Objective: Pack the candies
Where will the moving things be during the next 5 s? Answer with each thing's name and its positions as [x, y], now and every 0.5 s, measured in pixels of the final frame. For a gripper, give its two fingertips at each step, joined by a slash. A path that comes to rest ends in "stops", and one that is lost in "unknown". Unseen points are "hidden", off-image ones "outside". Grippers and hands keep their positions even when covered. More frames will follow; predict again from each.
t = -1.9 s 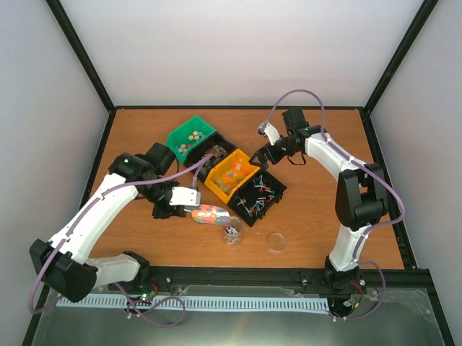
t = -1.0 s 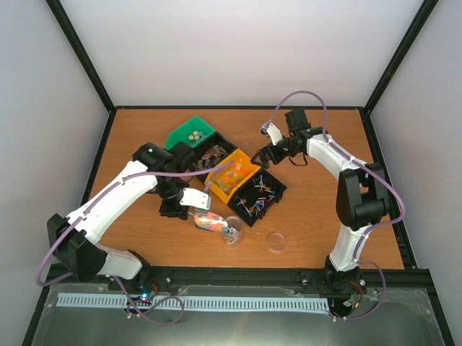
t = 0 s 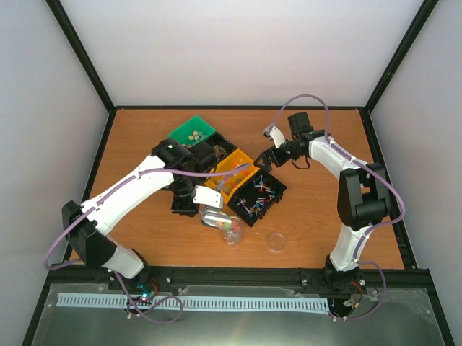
metal scoop: [214, 218] [216, 213] [216, 197] [219, 184] [221, 183] [223, 182] [225, 180] [230, 177] [232, 175] [229, 178] [227, 179]
robot's left gripper: [193, 214]/[192, 216] [195, 209]/[194, 211] [192, 186]/[193, 188] [199, 183]/[200, 185] [200, 181]/[201, 182] [200, 182]/[201, 183] [208, 188]/[209, 190] [210, 190]/[211, 191] [212, 191]/[213, 192] [212, 187]/[217, 194] [204, 185]/[214, 195]
robot's right gripper: [255, 165]/[269, 154] [255, 165]/[270, 155] [254, 170]/[266, 164] [249, 168]/[260, 163] [245, 169]/[252, 166] [244, 171]/[249, 169] [245, 168]/[248, 167] [246, 168]/[248, 167] [247, 168]/[249, 166] [246, 172]/[251, 168] [246, 174]/[254, 169]

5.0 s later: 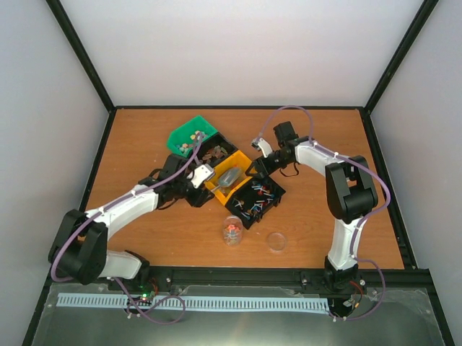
metal scoop: [227, 179] [227, 178] [227, 179] [227, 175] [227, 170] [223, 173] [219, 176] [215, 179] [232, 174] stops
robot's left gripper: [204, 185]/[214, 195] [209, 181]/[218, 189] [210, 187]/[218, 193] [214, 189]/[217, 191] [214, 179]/[215, 180] [200, 185]/[201, 186] [200, 177]/[201, 179] [207, 174]/[207, 176] [215, 176]/[216, 178] [222, 187]/[223, 188] [220, 184]/[221, 185]
robot's right gripper: [246, 174]/[254, 169] [247, 173]/[255, 168] [248, 174]/[256, 169] [249, 173]/[257, 169] [249, 173]/[257, 169] [249, 173]/[257, 168] [249, 172]/[257, 168] [247, 172]/[255, 168] [246, 171]/[252, 169] [248, 169]/[253, 167] [253, 169]/[262, 165]

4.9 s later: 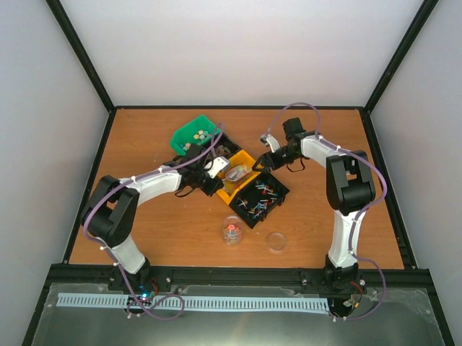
metal scoop: [235, 174] [232, 172] [230, 174] [222, 200] [213, 217] [210, 219] [207, 220] [208, 219] [208, 217] [209, 215] [210, 213]
robot's left gripper: [221, 184]/[222, 185] [214, 186]/[216, 188] [215, 182]/[216, 184] [200, 202]/[200, 205] [187, 219]/[187, 221] [183, 217]/[183, 219] [182, 218]/[182, 221] [183, 218]/[183, 220] [183, 215]/[183, 217] [185, 210]/[185, 213] [187, 210]/[187, 212]
robot's right gripper: [253, 170]/[261, 166] [257, 166]/[267, 161] [258, 164]/[269, 159] [258, 162]/[270, 155] stops

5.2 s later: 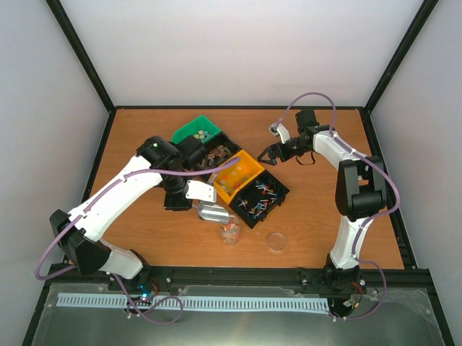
metal scoop: [211, 212] [209, 206] [200, 184] [193, 167] [190, 165] [199, 163] [211, 163] [213, 166] [209, 168] [206, 168] [204, 172]
green bin: [196, 138] [196, 138] [195, 138] [195, 138] [193, 141] [191, 144] [190, 147] [190, 149] stops
black bin of pale candies: [215, 156] [215, 156] [215, 157] [214, 157] [210, 160] [208, 162] [210, 164] [212, 167] stops
yellow bin: [235, 177] [235, 177] [234, 177] [233, 177] [230, 180] [229, 181] [233, 183] [236, 185] [238, 187] stops
black bin of lollipops: [259, 198] [259, 198] [258, 199] [257, 200] [253, 202] [254, 203] [258, 205] [262, 206] [265, 206] stops
robot's left gripper: [187, 207]/[187, 209] [183, 201]/[183, 204] [178, 164]/[179, 166] [179, 161]/[180, 162] [179, 164]/[180, 166] [184, 163]/[185, 165] [195, 173]/[196, 174] [200, 177]/[201, 179] [198, 179]/[199, 180] [187, 184]/[188, 185] [187, 179]/[187, 180]
robot's right gripper: [258, 160]/[272, 153] [257, 157]/[269, 151] [241, 161]/[252, 154] [238, 164]/[244, 159] [235, 168]/[238, 165] [235, 167]/[237, 165] [238, 169]/[240, 167] [241, 169]/[242, 168] [241, 170]/[243, 168] [242, 170]/[245, 167] [240, 173]/[249, 164]

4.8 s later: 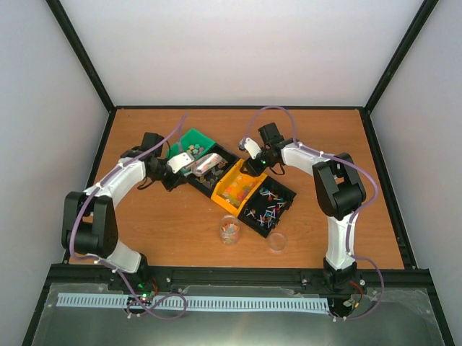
metal scoop: [204, 166] [203, 181] [203, 197] [206, 209] [206, 219] [208, 215] [209, 211] [207, 211] [213, 186] [226, 183] [231, 186]
robot's left gripper: [186, 180]/[187, 181] [183, 185]/[183, 187] [177, 203]/[177, 206] [176, 210]/[176, 212] [178, 211]/[177, 213] [179, 204]/[178, 206] [184, 199]/[183, 201] [181, 197]/[180, 199] [183, 185]/[183, 188] [198, 185]/[198, 188] [204, 188]/[204, 190]
robot's right gripper: [241, 172]/[247, 165] [239, 171]/[251, 157] [241, 167]/[255, 152] [242, 165]/[256, 150] [242, 165]/[257, 150] [242, 165]/[257, 150] [242, 165]/[257, 150] [242, 164]/[257, 150] [240, 160]/[249, 150] [230, 167]/[230, 158] [225, 175]/[225, 172]

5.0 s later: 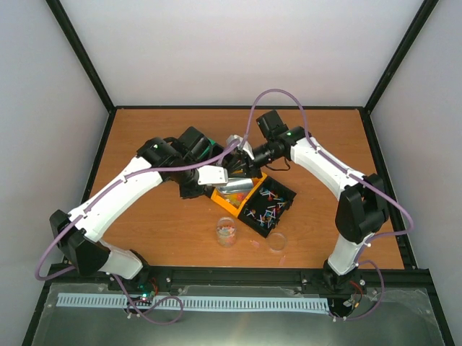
metal scoop: [231, 186] [231, 187] [230, 186] [229, 186] [208, 187] [200, 183] [207, 174] [211, 170] [214, 168] stops
robot's left gripper: [204, 188]/[204, 190] [203, 186]/[204, 190] [204, 185]/[207, 197] [211, 186]/[212, 188] [194, 188]/[195, 190] [191, 178]/[192, 180] [197, 174]/[198, 175] [201, 174]/[203, 175] [208, 173]/[210, 175] [213, 178]/[214, 179] [202, 172]/[203, 173]
robot's right gripper: [226, 176]/[225, 172] [227, 178]/[227, 177] [227, 179]/[227, 179] [227, 180]/[227, 179] [242, 163]/[246, 150] [244, 160]/[252, 151] [237, 170]/[243, 162] [241, 169]/[243, 165] [243, 166]/[245, 164] stops

